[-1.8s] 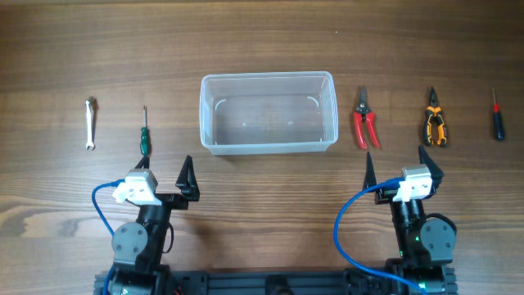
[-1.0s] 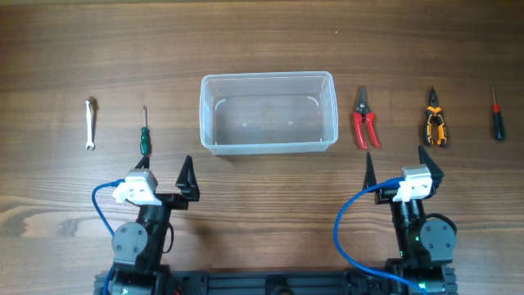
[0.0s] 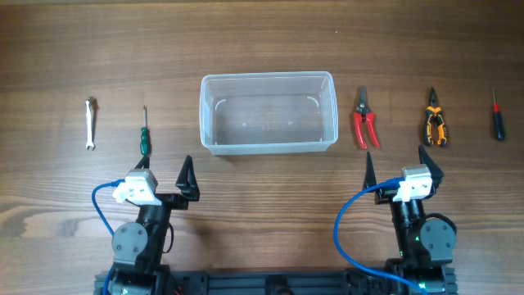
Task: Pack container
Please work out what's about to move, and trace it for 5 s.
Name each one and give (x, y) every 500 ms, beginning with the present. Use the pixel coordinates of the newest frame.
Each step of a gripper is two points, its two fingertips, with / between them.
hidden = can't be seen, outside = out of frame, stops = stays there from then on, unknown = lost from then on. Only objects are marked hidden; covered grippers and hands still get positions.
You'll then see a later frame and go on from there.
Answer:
robot's right gripper: (369, 154)/(416, 146) (369, 154)/(416, 146) (369, 154)/(416, 146) (369, 154)/(416, 146) (368, 153)/(413, 148) (360, 158)/(402, 146) (429, 100)/(488, 106) outside (511, 101)/outside (517, 116)/outside (513, 94)/outside

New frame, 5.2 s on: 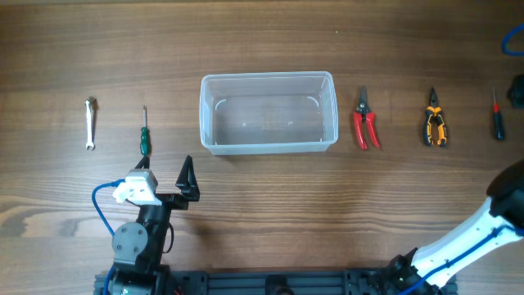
robot's right gripper: (511, 95)/outside (491, 117)/outside (493, 118)/outside (485, 120)/outside (482, 126)/(521, 128) (480, 128)/(518, 131) (480, 120)/(518, 122) (479, 120)/(517, 122) (486, 121)/(508, 122) (494, 121)/(501, 122) (496, 119)/(500, 119)

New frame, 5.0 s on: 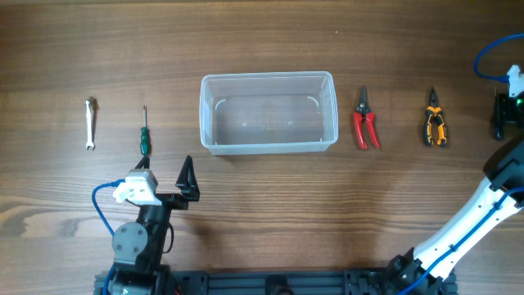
red and black screwdriver: (499, 116) (469, 63) (390, 17) (339, 54) (288, 91) (273, 109) (270, 120) (269, 129) stops
robot's right gripper: (496, 120)/(500, 120) (484, 63)/(488, 62) (345, 38)/(348, 35) (283, 90)/(284, 87) (281, 105)/(283, 102) (275, 114)/(276, 111) (274, 125)/(276, 120) (271, 133)/(281, 115) (298, 72)/(325, 37) (441, 49)/(496, 35) (456, 93)/(502, 94)

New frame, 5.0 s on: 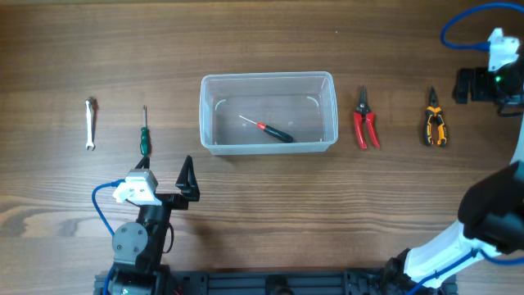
robot's right gripper: (454, 95)/(499, 96) (444, 108)/(484, 109) (443, 113)/(482, 114) (440, 118)/(478, 120) (436, 126)/(474, 128) (437, 127)/(475, 128) (432, 132)/(469, 133) (439, 131)/(463, 131) (446, 126)/(456, 126) (446, 126)/(456, 126) (446, 124)/(452, 124)

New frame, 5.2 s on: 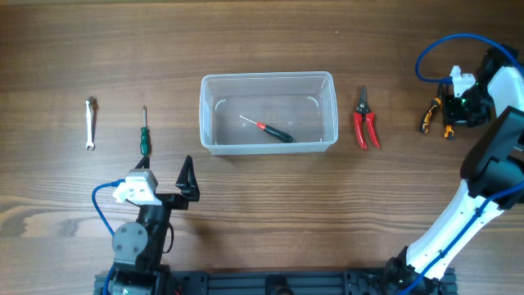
orange and black pliers: (439, 111) (406, 82) (373, 53) (340, 45) (308, 68) (276, 91) (262, 107) (263, 119) (266, 129) stops
robot's right gripper: (445, 123)/(450, 123) (449, 116)/(453, 116) (429, 57)/(433, 57) (319, 59)/(322, 56) (296, 77)/(298, 73) (277, 96)/(278, 93) (272, 108)/(273, 105) (273, 121)/(274, 118) (273, 129)/(276, 122) (273, 131)/(281, 114) (292, 75)/(318, 44)

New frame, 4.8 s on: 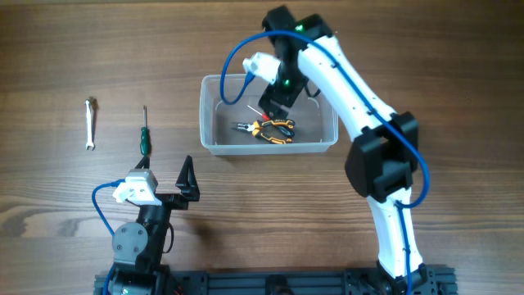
robot's right gripper: (271, 112)/(289, 82) (372, 53)/(416, 31) (379, 88)/(419, 80) (373, 106)/(410, 102) (371, 127)/(406, 122) (369, 127)/(404, 123) (368, 128)/(402, 122) (368, 126)/(402, 120) (367, 129)/(401, 122) (366, 130)/(397, 122) (377, 126)/(386, 124)

